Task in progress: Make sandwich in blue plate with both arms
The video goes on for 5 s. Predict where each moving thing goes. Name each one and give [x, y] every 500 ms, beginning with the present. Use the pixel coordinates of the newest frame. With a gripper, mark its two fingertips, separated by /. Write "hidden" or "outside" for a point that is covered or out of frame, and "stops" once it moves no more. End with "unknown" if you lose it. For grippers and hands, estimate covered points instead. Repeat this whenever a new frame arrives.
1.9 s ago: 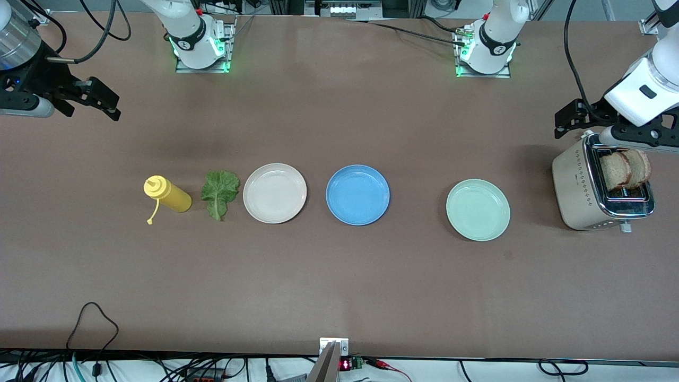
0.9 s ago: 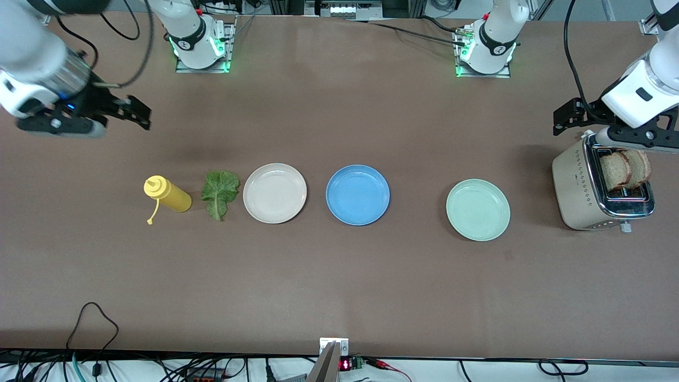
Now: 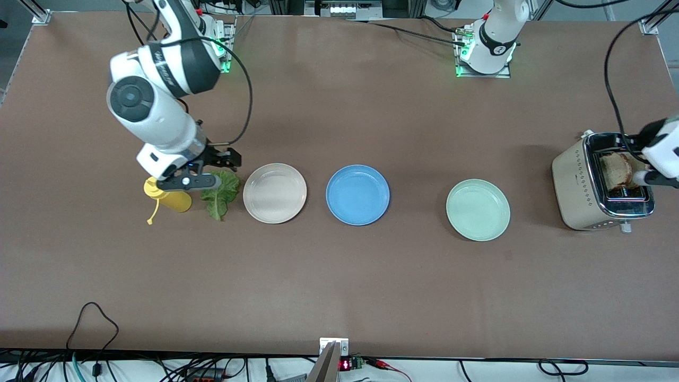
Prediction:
green lettuce leaf: [220, 193] [220, 193] [220, 193] [220, 193] [220, 193] [220, 191] [217, 188] [213, 176] hidden hidden hidden
bread slice: [615, 172] [615, 172] [615, 172] [615, 172] [617, 171] [623, 168] [615, 153] [548, 156] [463, 151] [408, 171] [375, 184]
robot's left gripper: [591, 150]/[630, 152] [609, 163]/[640, 168] [614, 168]/[632, 171] [614, 166]/[630, 169] [618, 164]/[622, 164] [632, 158]/[634, 158] [642, 141]/[644, 141] [571, 145]/[574, 146] [470, 138]/[471, 140] [425, 164]/[426, 165] [386, 179]/[386, 180]
robot's right gripper: [198, 171]/[232, 169] [213, 182]/[245, 183] [208, 201]/[237, 204] [203, 208]/[231, 209] [206, 209]/[220, 208] [214, 209]/[215, 209] [206, 208]/[207, 208] [207, 193]/[208, 192] [225, 188]/[226, 187] [233, 188]/[234, 187] [253, 187]/[254, 186]

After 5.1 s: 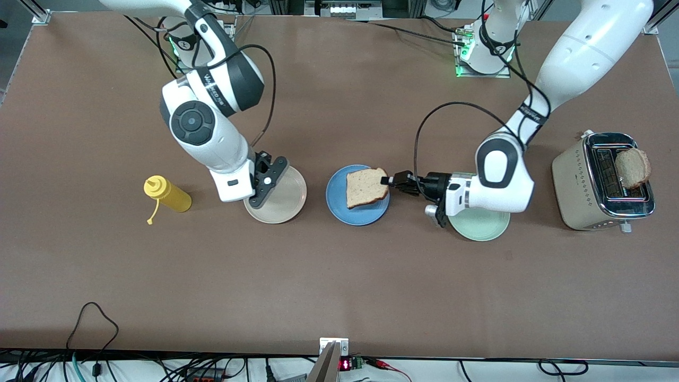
green lettuce leaf: hidden hidden [303, 187] [332, 186] [350, 186] [358, 191] [365, 195] stops
bread slice: [367, 187] [353, 189] [352, 191] [357, 194] stops
robot's left gripper: [380, 181]/[381, 182] [364, 182]/[364, 183] [364, 182]/[364, 184] [374, 185]/[382, 196] [403, 174]/[420, 191] [445, 171]/[468, 189] [480, 173]/[513, 187] [540, 170]/[584, 179] [537, 168]/[581, 172] [545, 168]/[588, 171] [544, 168]/[587, 171]
robot's right gripper: [261, 187]/[262, 186] [292, 190]/[293, 189] [313, 195]/[314, 194] [341, 193]/[342, 192] [359, 187]/[360, 186] [367, 189]/[367, 188] [363, 200]/[369, 189] [325, 201]/[343, 175] [214, 223]/[238, 193] [148, 207]/[167, 170] [121, 193]/[130, 156]

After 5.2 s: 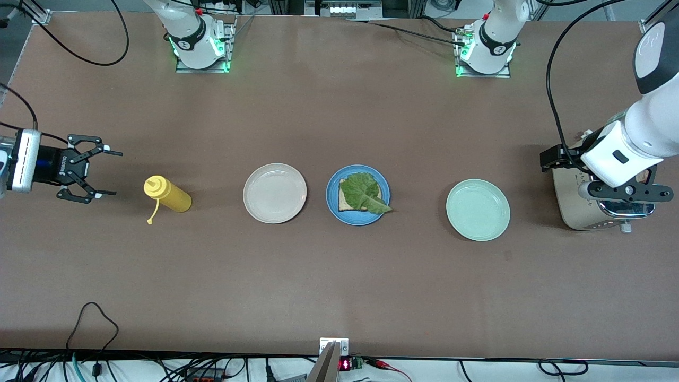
yellow mustard bottle: [168, 194] [168, 194] [168, 194] [171, 195] [175, 197] [182, 204] [194, 212] [219, 212] [251, 203] [277, 195] [297, 191]
robot's right gripper: [117, 192]/[124, 157] [130, 201]/[136, 171] [148, 211]/[155, 183] [166, 213]/[172, 185] [179, 213]/[183, 186] [187, 210]/[190, 191] [203, 223]/[204, 206] [214, 225]/[215, 209] [247, 214]/[249, 198] [276, 205]/[277, 191] [294, 201]/[294, 188]

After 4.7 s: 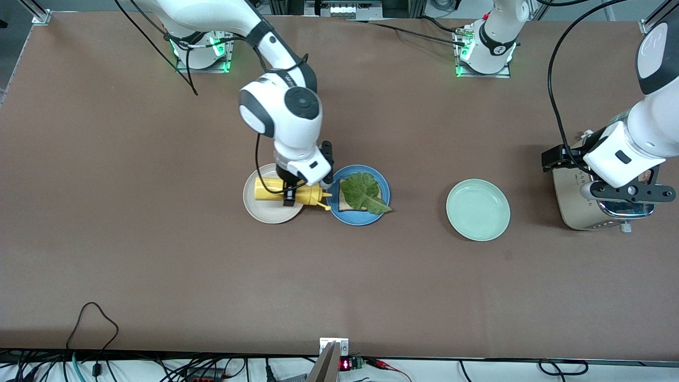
yellow mustard bottle: [290, 192] [302, 190] [289, 192] [261, 189] [195, 191] [157, 192] [151, 193] [155, 194] stops
robot's left gripper: [545, 168]/[588, 170] [545, 168]/[588, 170] [550, 167]/[592, 169] [550, 167]/[591, 169] [550, 167]/[591, 169] [556, 171]/[596, 171] [596, 174]/[636, 170] [634, 178]/[674, 179] [632, 169]/[661, 172] [630, 168]/[637, 169] [652, 162]/[656, 163]
robot's right gripper: [286, 203]/[287, 189] [298, 201]/[297, 188] [291, 204]/[292, 191] [247, 198]/[250, 182] [190, 202]/[192, 183] [164, 198]/[163, 182] [160, 200]/[160, 185] [168, 201]/[169, 187] [167, 203]/[169, 183] [147, 207]/[149, 179] [97, 196]/[99, 166]

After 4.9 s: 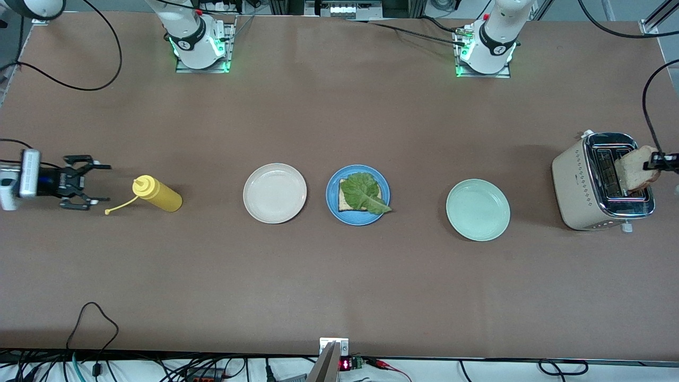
bread slice: [637, 169] [644, 166] [540, 174] [441, 170] [384, 178] [363, 186] [363, 189] [362, 191] stops
robot's left gripper: [645, 166]/[650, 167] [654, 159]/[659, 160] [550, 170]/[555, 172] [449, 171]/[453, 172] [388, 180]/[391, 180] [373, 184]/[375, 186] [375, 187]/[376, 189] [374, 190]/[378, 196] [406, 182]/[420, 201] [451, 173]/[473, 195] [512, 153]/[547, 174]
robot's right gripper: [109, 197]/[111, 168] [61, 189]/[66, 155] [46, 177]/[66, 143] [46, 171]/[84, 151] [58, 152]/[102, 149] [49, 126]/[95, 127] [57, 119]/[101, 121] [52, 130]/[98, 132] stops

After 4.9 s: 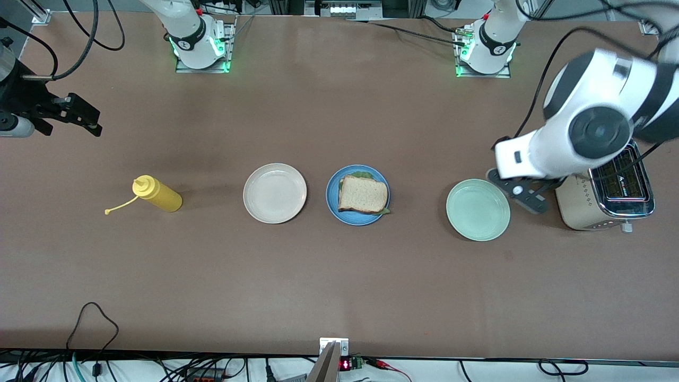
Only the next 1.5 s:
robot's left gripper: [502, 156]/[534, 178] [552, 139]/[594, 151] [570, 136]/[613, 139] [565, 134]/[609, 137]

